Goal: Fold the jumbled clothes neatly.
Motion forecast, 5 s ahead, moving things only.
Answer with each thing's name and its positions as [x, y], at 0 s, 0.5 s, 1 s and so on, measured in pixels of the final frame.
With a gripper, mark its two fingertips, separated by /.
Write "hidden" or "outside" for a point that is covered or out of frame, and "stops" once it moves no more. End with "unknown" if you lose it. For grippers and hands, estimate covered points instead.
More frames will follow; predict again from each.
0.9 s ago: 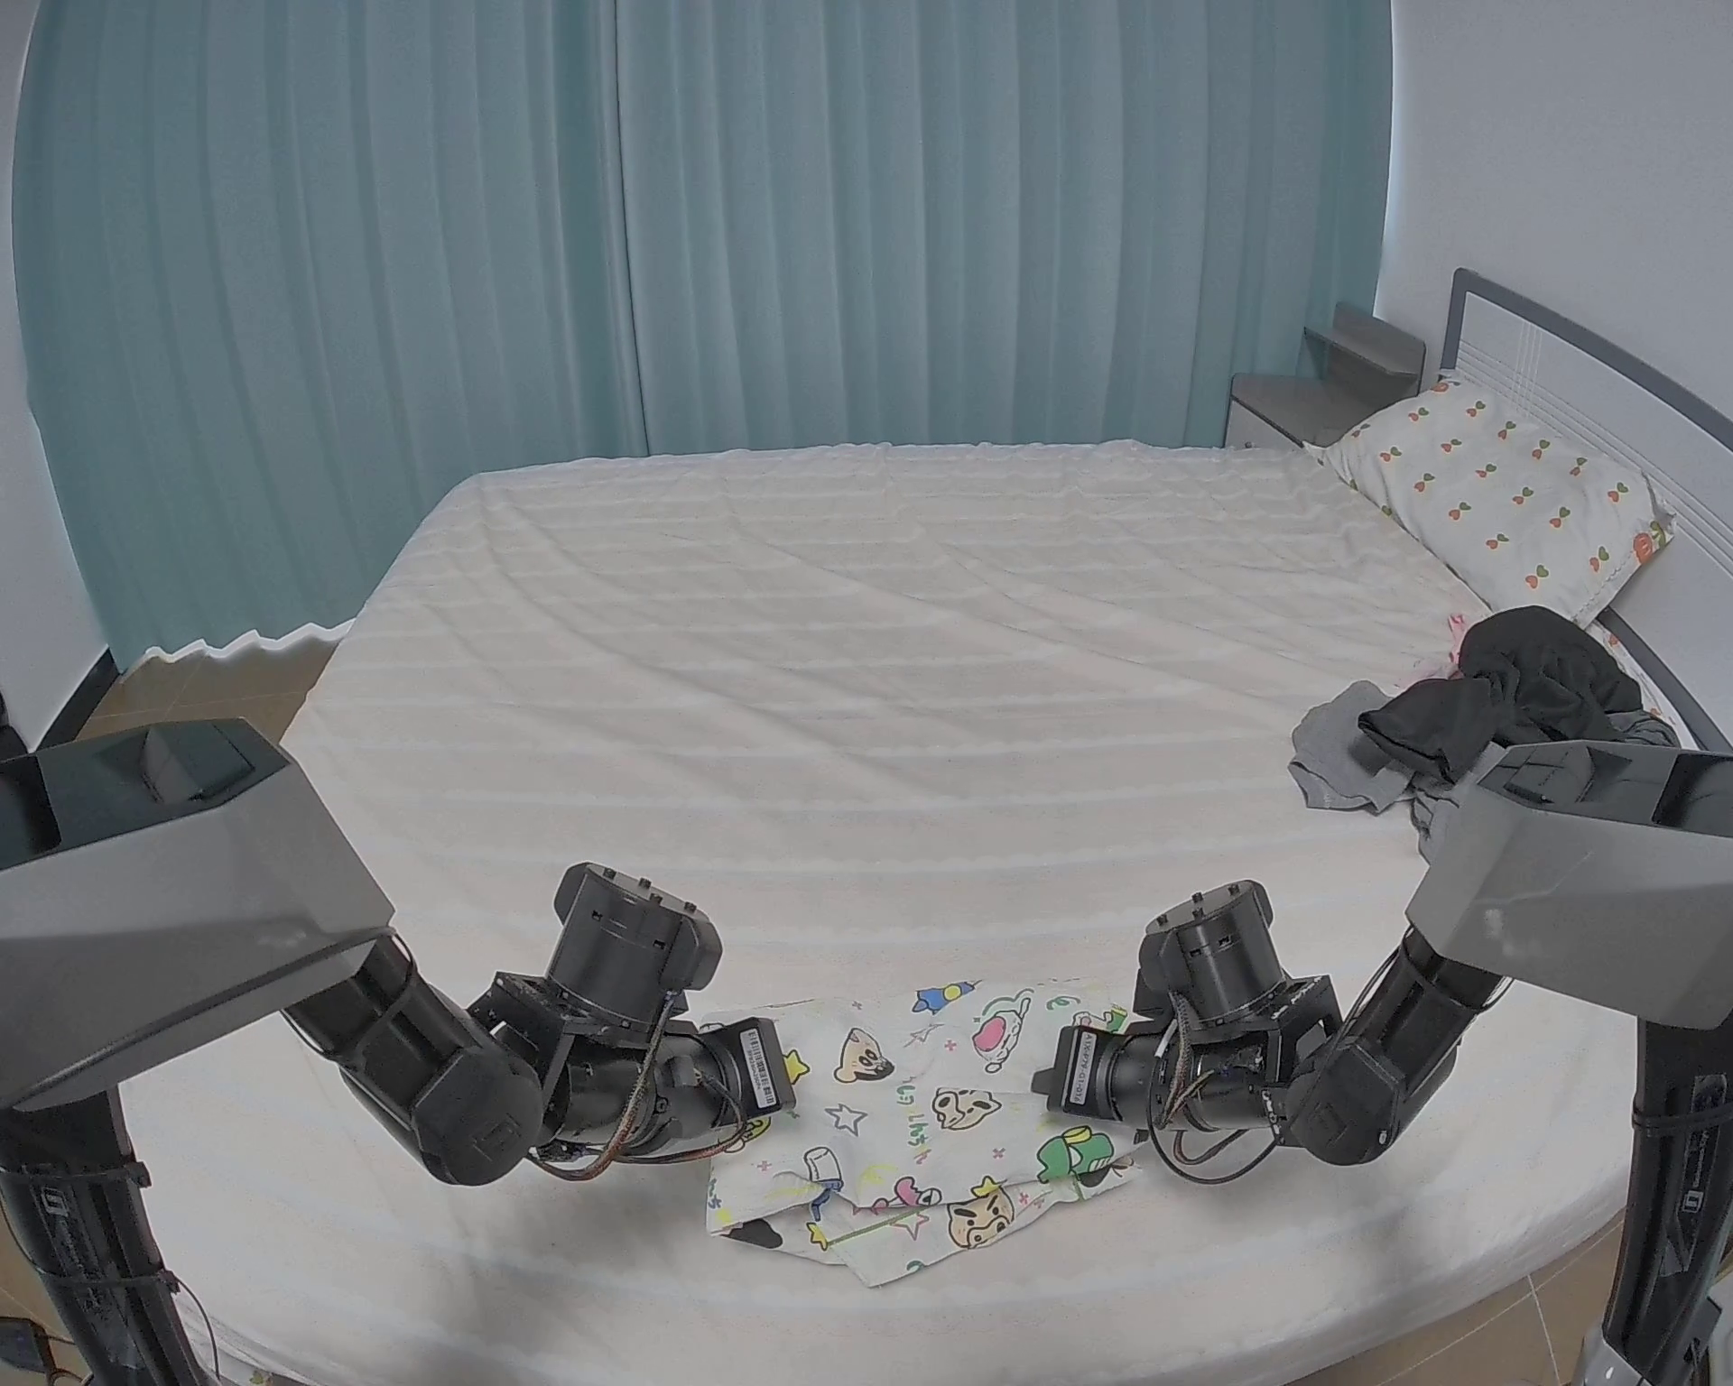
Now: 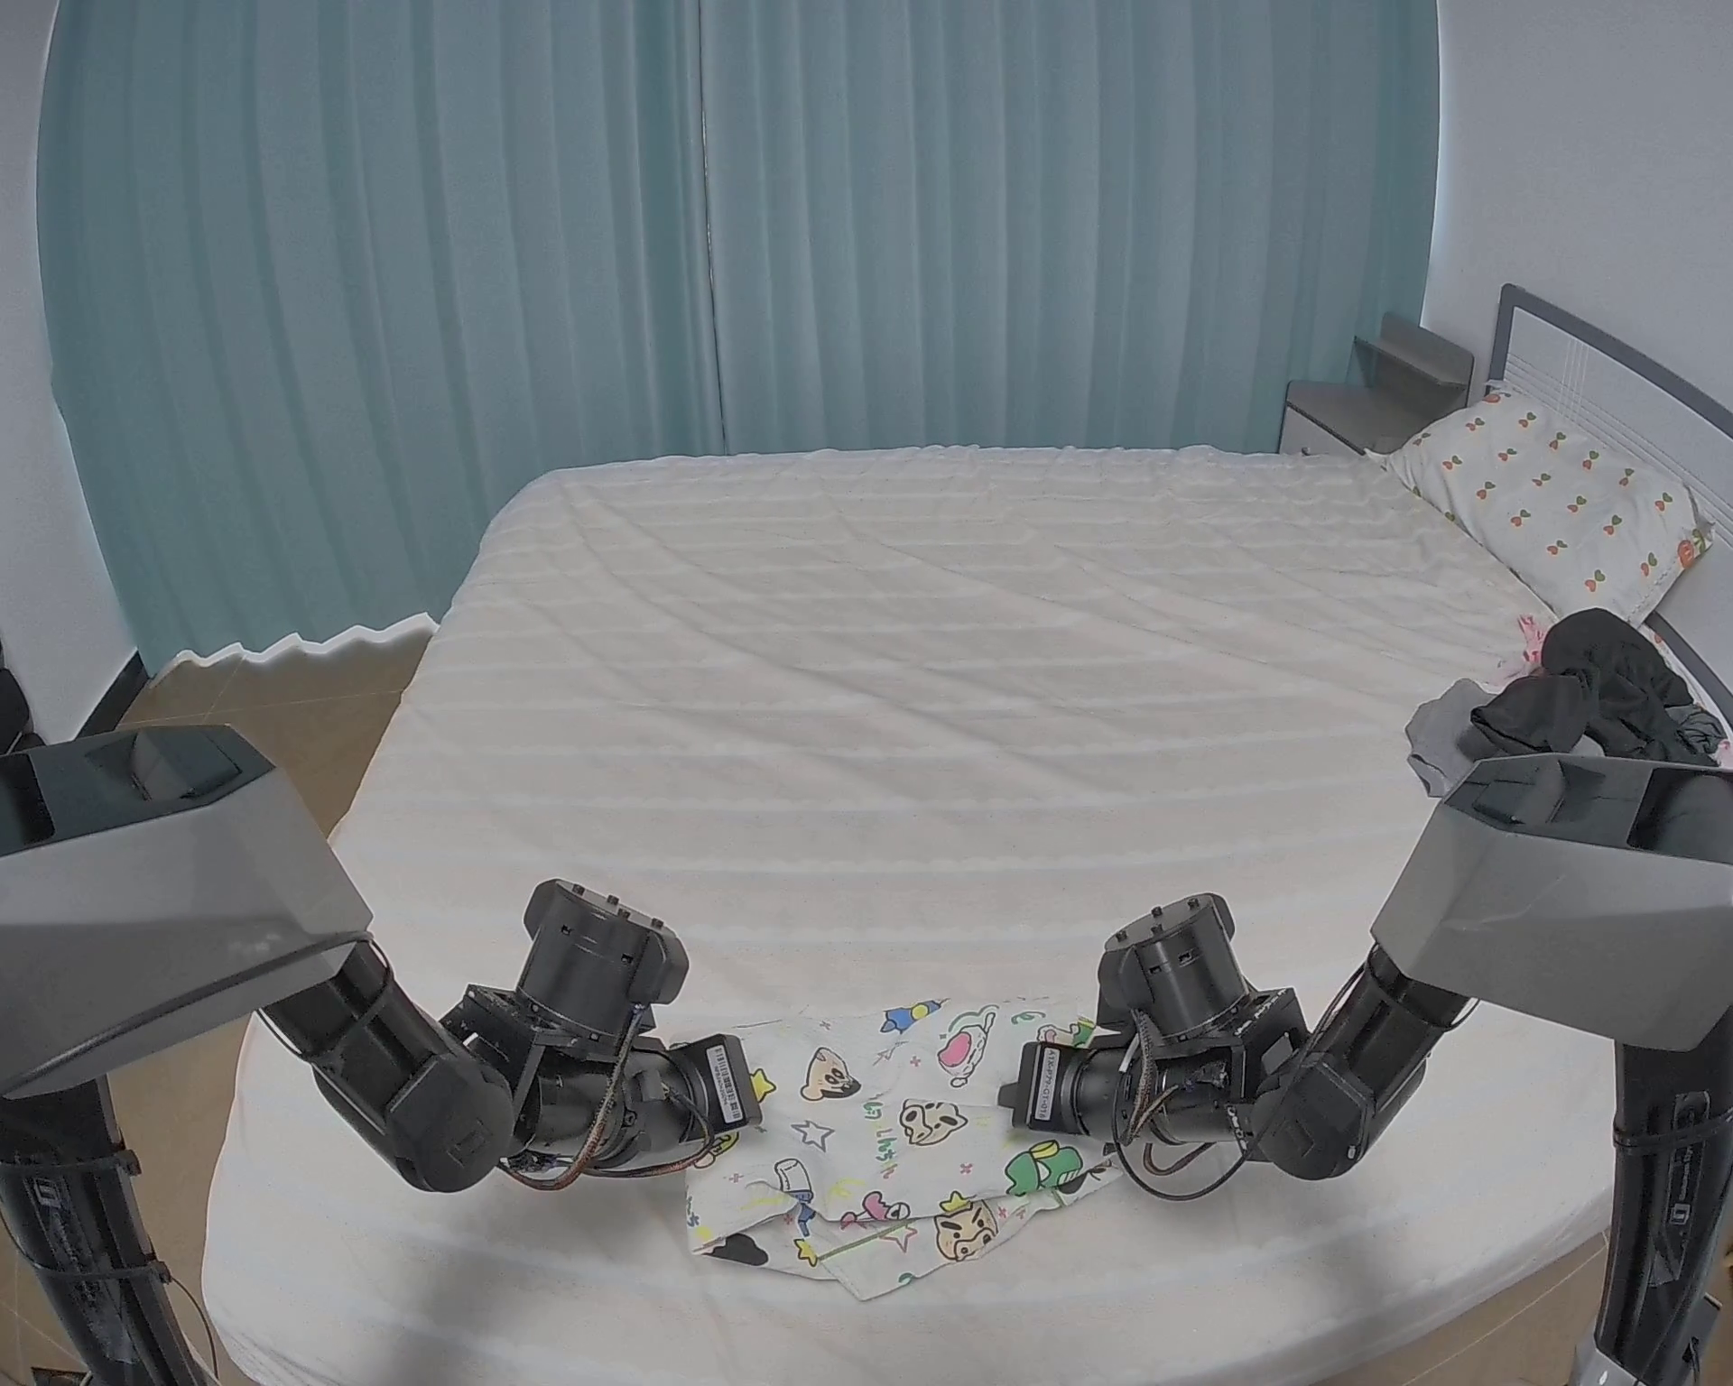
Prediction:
robot's left gripper: [733, 1106]/[741, 1104] [726, 1134]/[734, 1132] [690, 1168]/[763, 1150] [600, 1158]/[722, 1123] [439, 1023]/[558, 967] [150, 993]/[253, 943] outside/[22, 1050] [17, 1159]/[103, 1166] [70, 1138]/[183, 1203] [82, 1154]/[205, 1221] [88, 1156]/[214, 1229]
robot's right gripper: [1005, 1095]/[1011, 1097] [1007, 1111]/[1013, 1112] [981, 1114]/[1086, 1125] [1039, 1068]/[1159, 1082] [1239, 930]/[1359, 952] [1579, 945]/[1666, 960] [1707, 1093]/outside [1632, 1170]/[1724, 1102] [1601, 1203]/[1697, 1115] [1592, 1215]/[1692, 1116] [1589, 1218]/[1690, 1118]

